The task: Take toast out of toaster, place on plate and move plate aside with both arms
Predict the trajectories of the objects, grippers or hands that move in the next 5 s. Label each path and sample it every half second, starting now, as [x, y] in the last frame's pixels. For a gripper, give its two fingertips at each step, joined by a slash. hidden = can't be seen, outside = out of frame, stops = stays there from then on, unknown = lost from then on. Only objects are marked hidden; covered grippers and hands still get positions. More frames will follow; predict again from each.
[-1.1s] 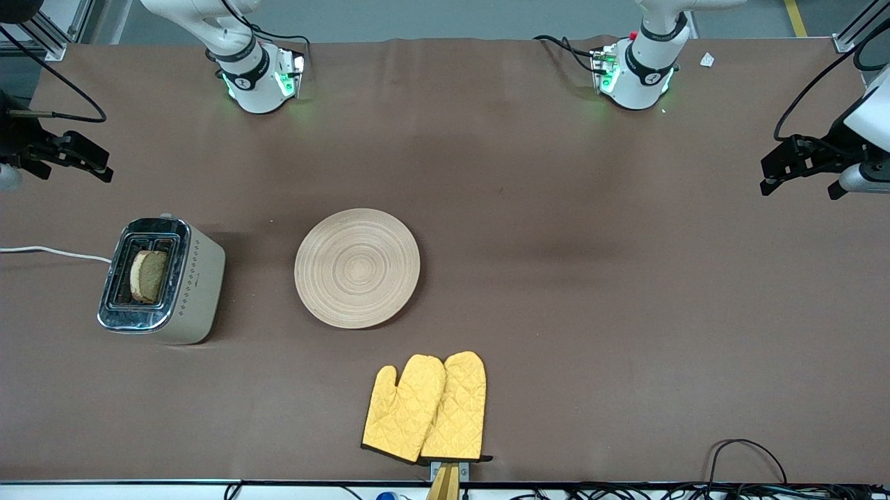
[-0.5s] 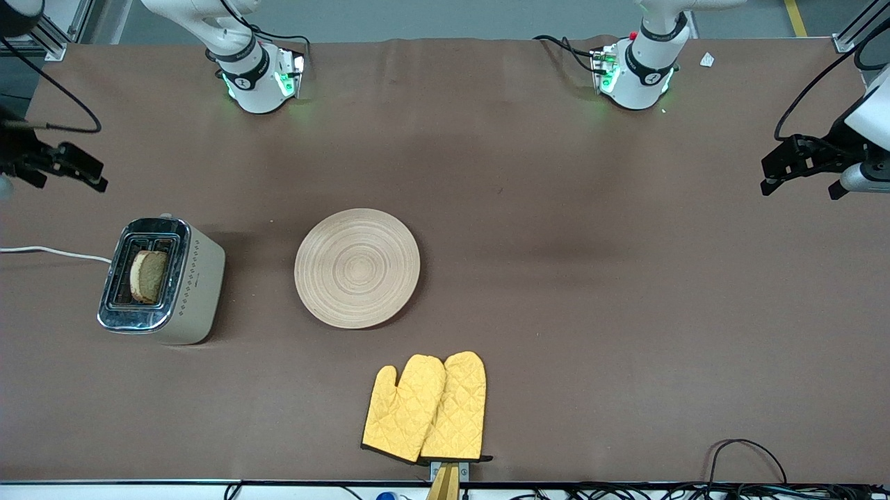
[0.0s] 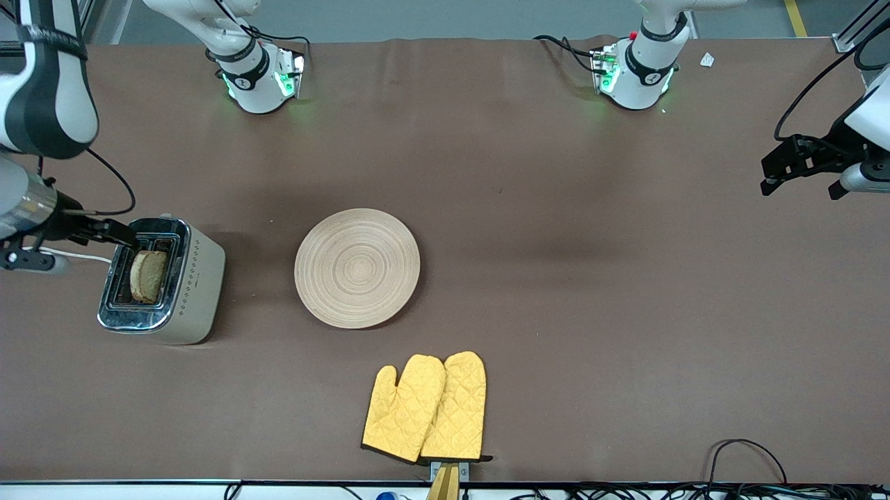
slice of toast: [149, 276] [145, 276] [142, 275] [175, 267] [254, 262] [339, 252] [345, 259] [338, 263] stops
robot's left gripper: [765, 191]/[828, 195] [765, 191]/[828, 195] [763, 189]/[825, 193] [763, 188]/[824, 192] [765, 188]/[828, 192] [766, 190]/[828, 194] [764, 193]/[825, 197] [719, 193]/[768, 199] [594, 240]/[622, 243] [474, 272]/[502, 273] [421, 277]/[449, 278]
robot's right gripper: [87, 241]/[133, 246] [114, 260]/[155, 261] [138, 265]/[147, 265] [122, 236]/[126, 236] [238, 252]/[240, 252] [332, 237]/[334, 237] [320, 250]/[324, 249] [273, 243]/[299, 237] [134, 247]/[175, 240] [19, 203]/[73, 199] [51, 183]/[104, 181]

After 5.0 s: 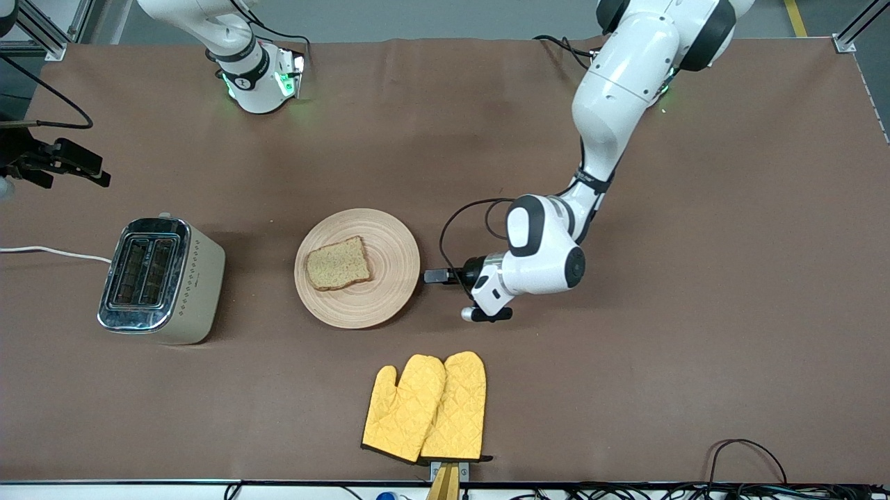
slice of toast: [338, 264] [338, 264] [338, 264] [375, 268] [456, 269] [566, 264] [602, 265] [605, 272] stops
round wooden plate: [357, 268] [357, 268] [357, 268] [396, 273] [479, 275] [590, 272] [625, 273] stops
robot's left gripper: [420, 278]/[448, 278] [398, 274]/[424, 276] [402, 276]/[408, 277] [419, 287]/[423, 288] [534, 296]/[537, 297] [653, 293]/[654, 295] [675, 291]/[675, 293] [675, 298]/[676, 301] [717, 295]/[729, 312] [740, 266]/[786, 289] [732, 200]/[794, 215]

